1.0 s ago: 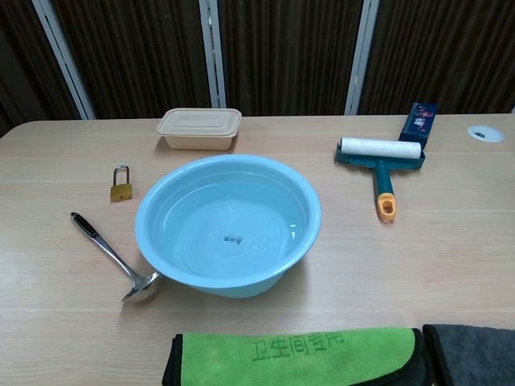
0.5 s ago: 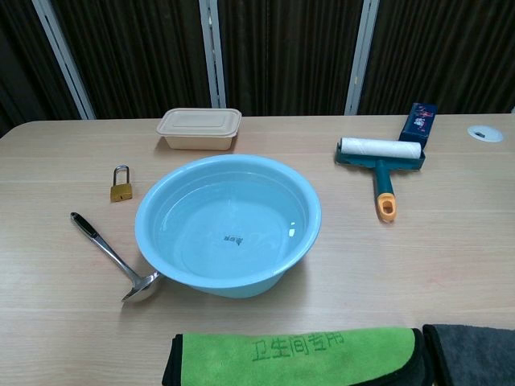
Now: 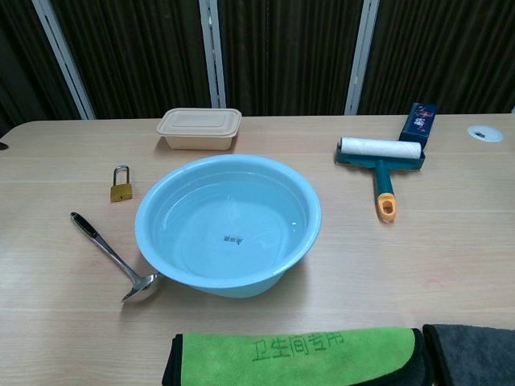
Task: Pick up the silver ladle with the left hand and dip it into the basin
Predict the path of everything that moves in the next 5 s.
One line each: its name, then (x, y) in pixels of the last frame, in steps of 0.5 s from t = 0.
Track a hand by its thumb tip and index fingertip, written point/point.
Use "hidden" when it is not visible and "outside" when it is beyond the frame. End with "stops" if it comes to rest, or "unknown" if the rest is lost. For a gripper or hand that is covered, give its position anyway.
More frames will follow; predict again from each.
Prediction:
silver ladle with black handle: (119, 261) (119, 261) (119, 261) (119, 261) (118, 262) (114, 265) (113, 265) (113, 265) (113, 265) (109, 264) (96, 267)
five-fingered robot hand: outside (60, 239)/(76, 220) (66, 244)/(81, 225) (82, 250)/(99, 230) (86, 256)/(102, 237) (81, 258)/(91, 243) (75, 253)/(86, 237) (85, 253)/(97, 240) (93, 256)/(98, 249) (84, 249)/(86, 243) (60, 253)/(63, 246)

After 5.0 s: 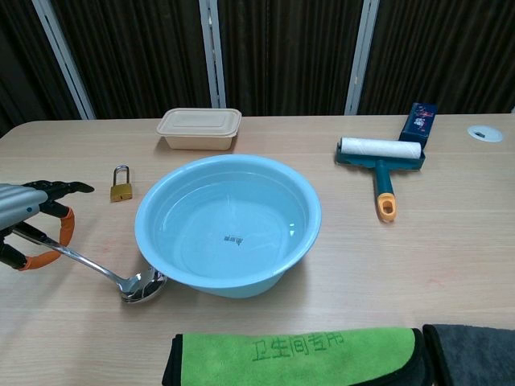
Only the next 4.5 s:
silver ladle with black handle: (96, 267) (81, 268) (82, 297) (100, 273) (111, 231) (137, 209) (173, 216) (184, 222) (168, 209) (159, 195)
five-fingered robot hand: (60, 253)/(63, 246) (31, 249)/(34, 243) (22, 269)/(25, 261) (41, 239)/(46, 231) (61, 203)/(65, 196) (95, 187)/(98, 182) (133, 196)/(136, 191) (144, 203)/(148, 197) (128, 188)/(131, 182) (117, 172)/(121, 166)

